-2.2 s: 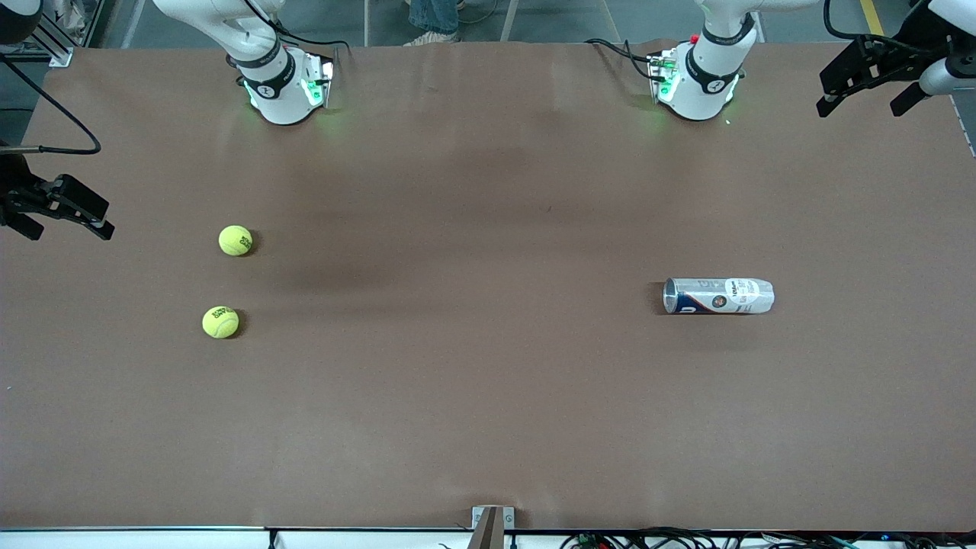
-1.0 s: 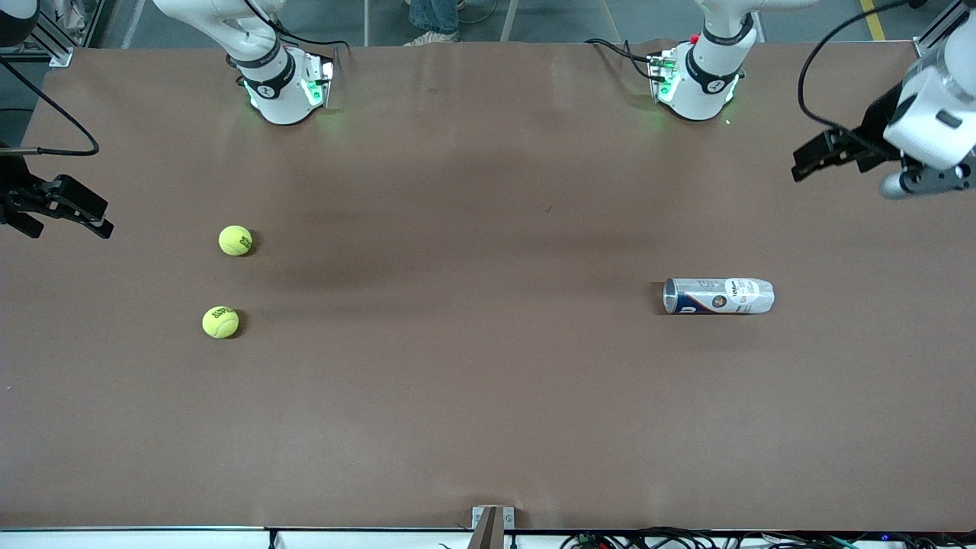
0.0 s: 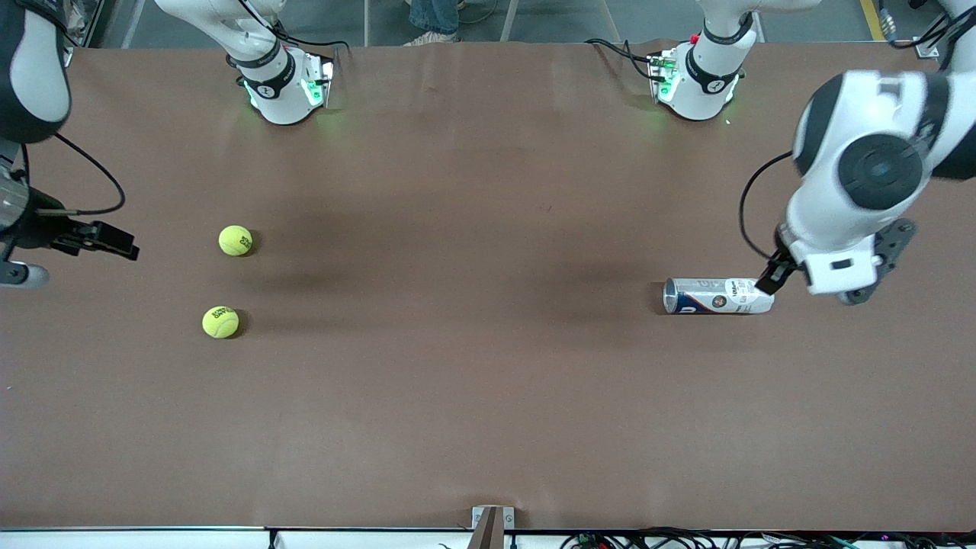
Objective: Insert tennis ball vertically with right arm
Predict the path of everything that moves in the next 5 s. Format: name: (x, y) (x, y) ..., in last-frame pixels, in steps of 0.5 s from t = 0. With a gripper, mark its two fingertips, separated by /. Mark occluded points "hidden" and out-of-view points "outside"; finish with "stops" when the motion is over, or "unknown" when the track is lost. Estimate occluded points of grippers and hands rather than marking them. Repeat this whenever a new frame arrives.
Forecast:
yellow tennis ball: (221, 322) (221, 322) (221, 322) (221, 322) (221, 322) (221, 322) (221, 322) (221, 324) (218, 325) (205, 311) (242, 286)
clear tennis ball can with label: (718, 296) (718, 296) (718, 296) (718, 296) (720, 297) (722, 298) (722, 300) (704, 306) (666, 311) (596, 299) (507, 281)
robot's left gripper: (767, 278)/(797, 233) (748, 309)/(754, 263) (730, 309)/(732, 266) (723, 315)/(723, 274) (724, 310)/(724, 270) (726, 307)/(726, 273) (726, 308)/(726, 276) (714, 316)/(714, 284) (669, 326)/(669, 291) (604, 315)/(607, 279) (508, 302)/(514, 267)
robot's right gripper: (81, 251)/(135, 255) (118, 266)/(166, 269) (147, 288)/(191, 290) (177, 302)/(218, 304) (188, 316)/(228, 317) (193, 324)/(233, 324) (200, 325)/(238, 324) (209, 326)/(235, 325) (208, 331)/(236, 328) (188, 317)/(219, 314) (230, 287)/(264, 287)

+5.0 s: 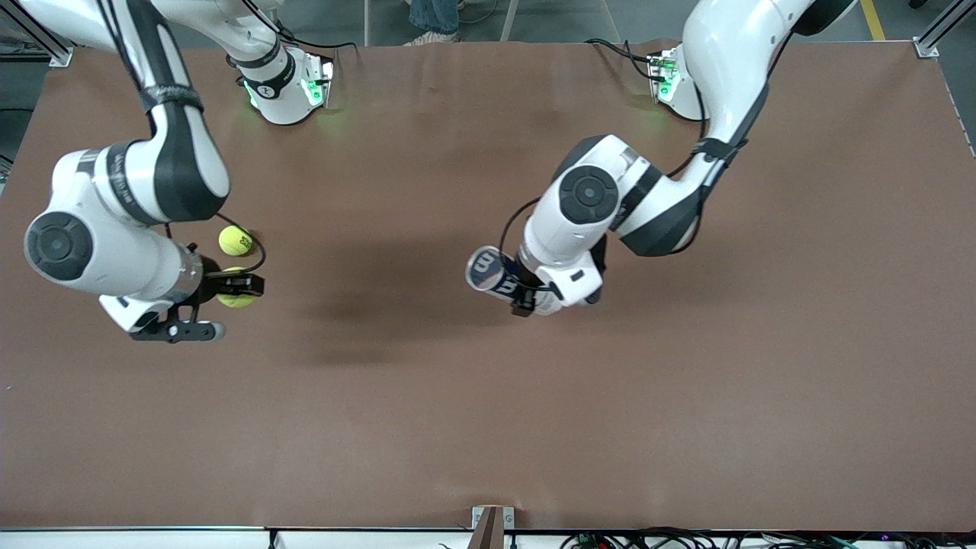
yellow tennis ball: (236, 288) (302, 260) (350, 242) (372, 236) (376, 243) (378, 244) (399, 260) (432, 285) stops
clear tennis ball can with label: (512, 282) (446, 267) (426, 267) (415, 270) stops
robot's left gripper: (516, 303)/(522, 268) (446, 289)/(454, 257) (426, 288)/(433, 256) (416, 288)/(422, 257) stops
robot's right gripper: (225, 290)/(258, 290) (292, 261)/(324, 266) (344, 237)/(376, 245) (361, 232)/(393, 241) (368, 243)/(399, 252) (368, 243)/(399, 253) (360, 242)/(401, 255) (330, 246)/(375, 260) (183, 256)/(230, 261) (158, 250)/(200, 253) (194, 228)/(232, 230)

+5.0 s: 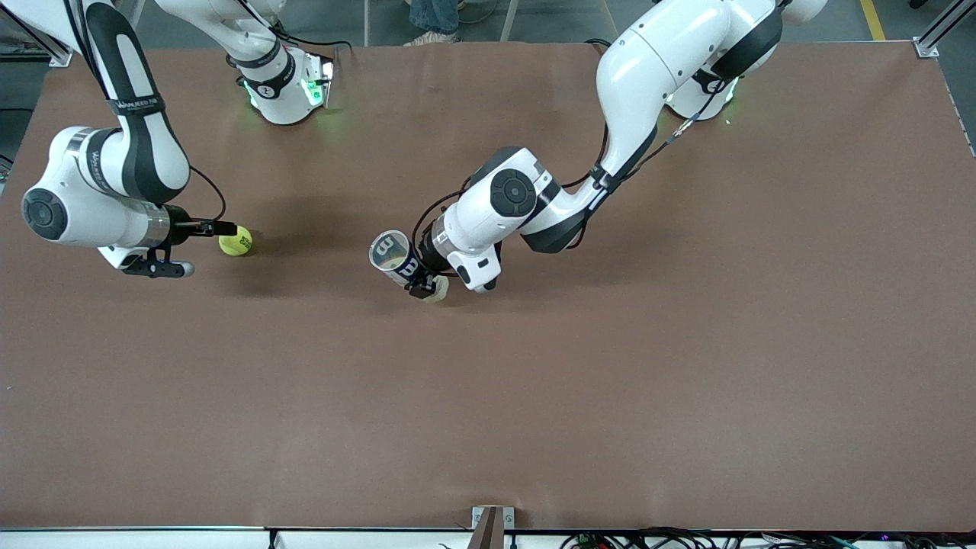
yellow tennis ball: (235, 241) (235, 241) (235, 241) (234, 240) (234, 239) (234, 234) (234, 212) (296, 200) (352, 225) (380, 246) (399, 264)
robot's right gripper: (195, 228)/(233, 230) (191, 229)/(229, 232) (203, 235)/(240, 238) (213, 238)/(245, 240) (219, 238)/(243, 240) (222, 235)/(247, 235) (211, 205)/(242, 206) (284, 196)/(316, 201) (347, 217)/(378, 226) (367, 242)/(396, 252) (370, 244)/(406, 257)

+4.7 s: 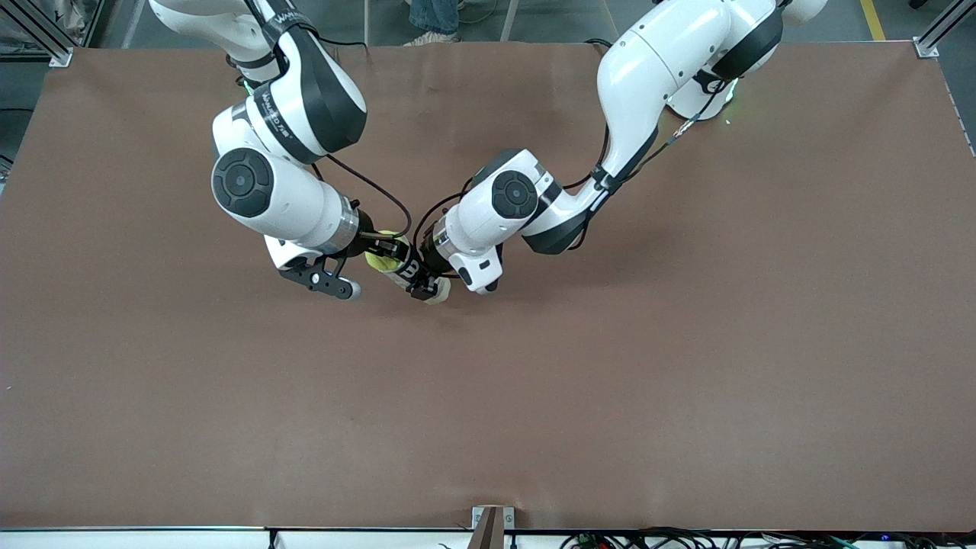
yellow tennis ball: (384, 252) (407, 270) (414, 274) (421, 277) (465, 294) (490, 300) (491, 301) (457, 297) (416, 285) stops
clear tennis ball can with label: (410, 267) (410, 267) (418, 272) (425, 277) (471, 294) (497, 301) (498, 303) (461, 298) (419, 284) stops
robot's left gripper: (412, 289)/(418, 258) (412, 289)/(417, 257) (411, 289)/(417, 257) (425, 296)/(430, 264) (477, 315)/(482, 281) (511, 319)/(516, 285) (515, 319)/(519, 285) (453, 321)/(454, 285) (421, 309)/(423, 274) stops
robot's right gripper: (370, 245)/(400, 254) (363, 241)/(407, 256) (302, 207)/(352, 222) (172, 145)/(223, 159) (57, 132)/(112, 142) outside/(57, 166) outside/(66, 196) outside/(60, 198) (14, 206)/(88, 199) outside/(61, 197) (5, 214)/(78, 215)

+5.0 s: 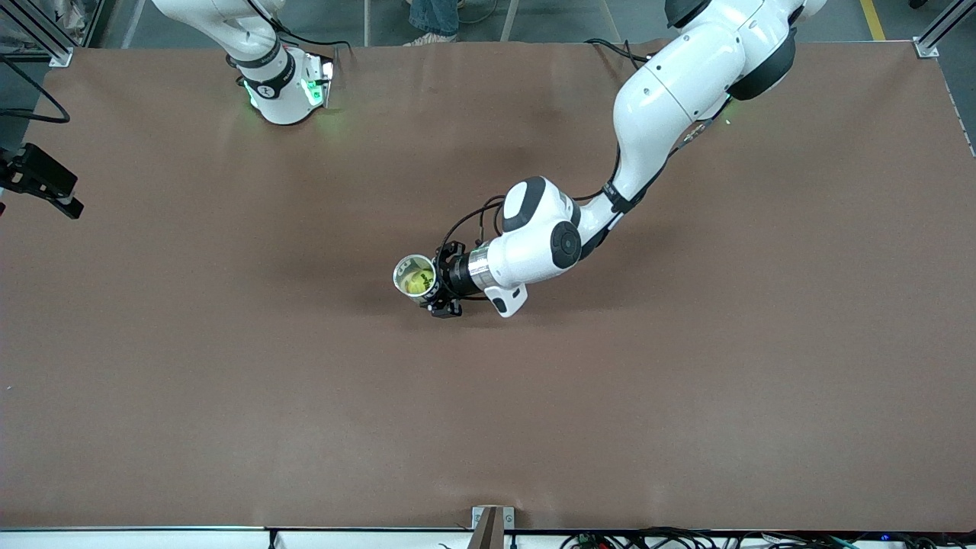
robot's left gripper: (426, 304)/(427, 271) (428, 306)/(430, 270) (429, 309)/(431, 268) (440, 311)/(441, 271) (461, 321)/(462, 281) (488, 317)/(492, 277) (598, 328)/(616, 290) (683, 328)/(717, 300) (747, 293)/(797, 278) (788, 248)/(849, 245) (802, 214)/(865, 214)
robot's right gripper: (4, 213)/(77, 214) (10, 217)/(82, 218) (12, 217)/(84, 217) (28, 203)/(97, 203) stops

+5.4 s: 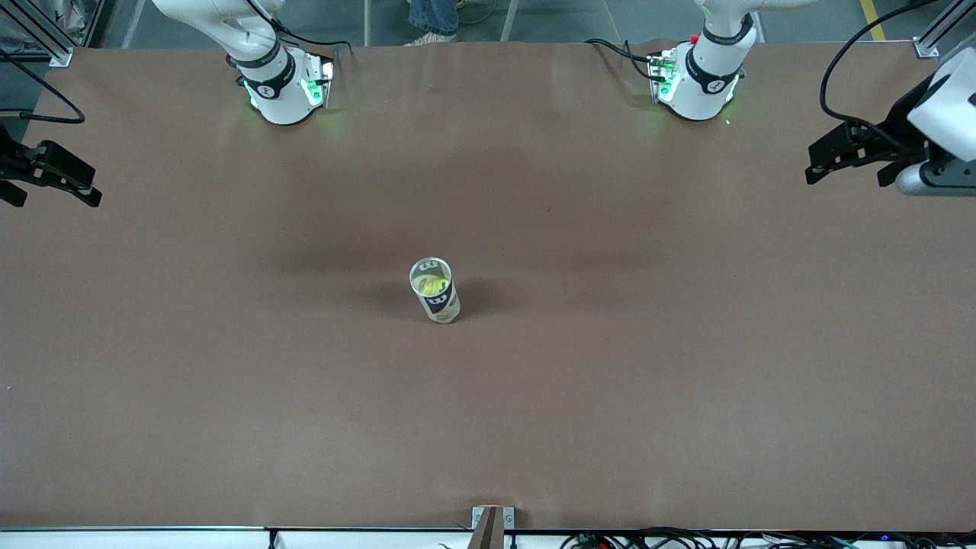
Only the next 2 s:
robot's left gripper: (809, 180)/(876, 181) (835, 157)/(905, 157) (836, 148)/(907, 147) stops

